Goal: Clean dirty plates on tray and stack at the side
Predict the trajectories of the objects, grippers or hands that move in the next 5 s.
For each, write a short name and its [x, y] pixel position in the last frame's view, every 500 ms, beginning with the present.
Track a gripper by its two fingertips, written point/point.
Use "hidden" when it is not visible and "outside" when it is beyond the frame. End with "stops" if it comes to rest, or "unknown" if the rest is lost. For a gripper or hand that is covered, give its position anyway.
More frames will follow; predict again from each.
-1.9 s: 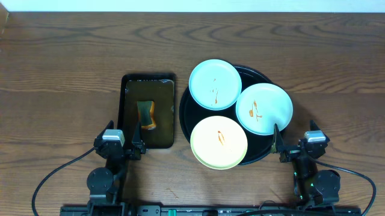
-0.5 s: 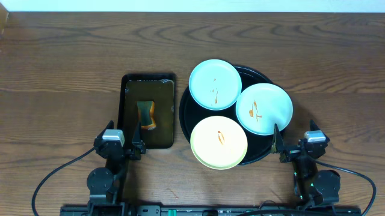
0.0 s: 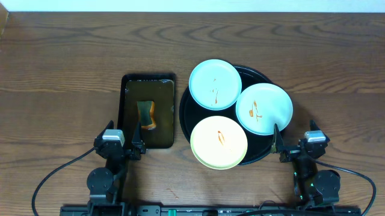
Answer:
robot's left gripper: [112, 123]/[137, 123] [112, 123]/[137, 123] [117, 129]/[140, 128] [114, 124]/[138, 122] [115, 131]/[139, 127] [119, 113]/[142, 109] [132, 114]/[150, 112] [134, 113]/[152, 113] [137, 115]/[151, 115] [139, 115]/[150, 114] [144, 115]/[145, 115]
robot's right gripper: [276, 125]/[308, 121] [276, 125]/[308, 121] [277, 125]/[309, 123] [278, 119]/[311, 119] [270, 114]/[301, 112] [260, 119]/[284, 117] [254, 127]/[275, 127] [254, 128]/[273, 129] [254, 128]/[273, 129] [254, 128]/[273, 129] [255, 133]/[272, 134]

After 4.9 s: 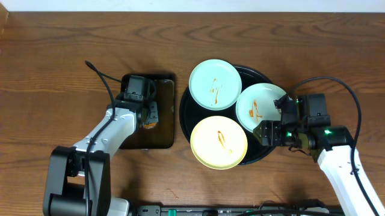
green and orange sponge: [147, 114] [147, 118] [149, 116] [146, 107] [142, 92] [138, 81] [141, 97] [149, 115] [179, 117] [225, 130] [237, 144]
robot's left gripper: [144, 114]/[146, 114] [144, 119]/[146, 119] [147, 116]/[148, 116] [147, 113]/[148, 113] [140, 88]/[141, 88] [136, 78]/[137, 78] [140, 110]/[141, 110] [145, 116]/[146, 116] [173, 103]/[174, 103] [228, 135]/[229, 135] [237, 146]/[238, 145]
robot's right gripper: [254, 131]/[273, 132] [257, 135]/[267, 135] [241, 140]/[249, 140] [246, 142]/[246, 142] [247, 138]/[247, 138] stops

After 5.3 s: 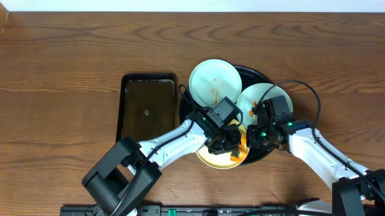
green and orange sponge: [238, 146] [232, 142] [223, 131] [216, 122] [205, 117] [223, 133] [215, 128] [194, 117] [176, 113] [161, 110] [161, 110]
yellow plate: [221, 142] [222, 134] [220, 132] [220, 132] [220, 134] [222, 139] [220, 136] [219, 137] [219, 139] [221, 139] [233, 123]
robot's left gripper: [236, 147]/[237, 147] [228, 143]/[229, 142] [219, 131]/[220, 131] [212, 122]/[213, 122] [200, 117]/[201, 117] [218, 134]/[220, 134] [213, 130]/[214, 130] [197, 115]/[198, 115] [164, 111]/[165, 111] [157, 110]/[158, 110] [157, 110]/[158, 110]
robot's right gripper: [247, 139]/[247, 139] [246, 140]/[246, 140] [245, 140]/[248, 140] [246, 140]/[246, 140] [247, 140]/[247, 140] [247, 140]/[247, 140] [247, 140]/[247, 140] [246, 141]/[246, 141] [244, 141]/[249, 142] [243, 140]/[243, 140] [256, 116]/[256, 116]

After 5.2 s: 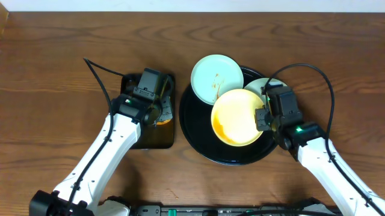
green and orange sponge: [161, 110] [161, 110] [161, 110] [161, 110] [161, 110] [161, 110] [161, 110] [161, 110] [167, 107] [192, 110] [224, 125]
yellow plate: [238, 117] [237, 109] [235, 96] [244, 99] [315, 86] [321, 100] [325, 111] stops
light blue plate with thick sauce stain: [267, 104] [267, 104] [267, 104] [267, 104] [267, 104] [267, 104] [267, 104] [265, 107] [252, 119] [239, 127] [231, 131]
robot's left gripper: [157, 110]/[158, 110] [157, 109]/[159, 109] [157, 109]/[159, 109] [157, 109]/[159, 109] [157, 109]/[159, 109] [157, 109]/[159, 109] [157, 109]/[159, 109] [157, 109]/[159, 109] [158, 108]/[159, 108] [186, 110]/[187, 110] [228, 124]/[229, 125]
robot's right gripper: [264, 108]/[264, 108] [259, 96]/[259, 96] [255, 90]/[255, 90] [268, 90]/[268, 90] [345, 97]/[345, 97] [358, 115]/[359, 116] [315, 99]/[327, 106] [286, 111]/[291, 113] [283, 121]/[283, 121] [262, 127]/[262, 127] [256, 129]/[256, 129]

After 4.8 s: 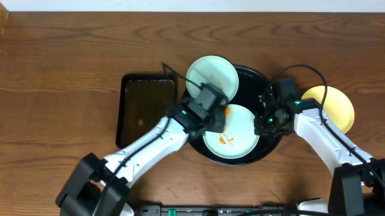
green and orange sponge: [218, 119] [233, 135] [229, 130] [226, 129] [229, 132] [224, 128] [215, 118] [206, 106] [184, 104] [152, 110] [149, 114]
light blue plate with thick sauce stain: [231, 131] [232, 130] [220, 121] [214, 120] [215, 123] [215, 123] [215, 121] [214, 121] [219, 119] [226, 117] [272, 99]
light blue plate with thin sauce streaks: [212, 81] [212, 81] [213, 70] [215, 63] [209, 49] [206, 44] stops
robot's left gripper: [216, 118]/[217, 118] [232, 137]/[233, 138] [220, 130]/[222, 130] [215, 128]/[217, 128] [220, 134]/[222, 135] [217, 134]/[219, 134] [191, 117]/[194, 117] [197, 104]/[200, 104] [174, 96]/[177, 96] [145, 110]/[147, 109] [145, 114]/[148, 113]
robot's right gripper: [257, 129]/[257, 129] [258, 129]/[258, 129] [257, 130]/[257, 130] [249, 118]/[255, 119] [237, 121]/[241, 122] [241, 123]/[241, 123] [240, 124]/[240, 124] [240, 125]/[240, 125] [240, 125]/[240, 125] [252, 119]/[252, 119] [299, 99]/[299, 99]

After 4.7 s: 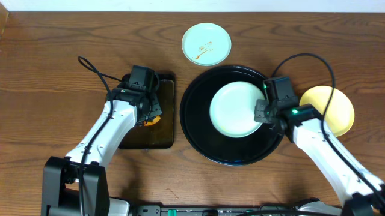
light blue plate with thick sauce stain: [238, 109] [295, 93] [341, 107] [356, 131] [371, 156] [371, 156] [367, 161] [365, 159] [354, 123] [338, 107] [331, 110]
robot's right gripper: [265, 109]/[265, 109] [326, 102]/[326, 102] [370, 120]/[370, 120] [347, 111]/[354, 117] [341, 123]/[351, 131] [339, 137]/[348, 145] [339, 147]/[345, 152] [342, 148]/[342, 148] [341, 94]/[341, 94] [312, 94]/[316, 95] [283, 86]/[294, 87]

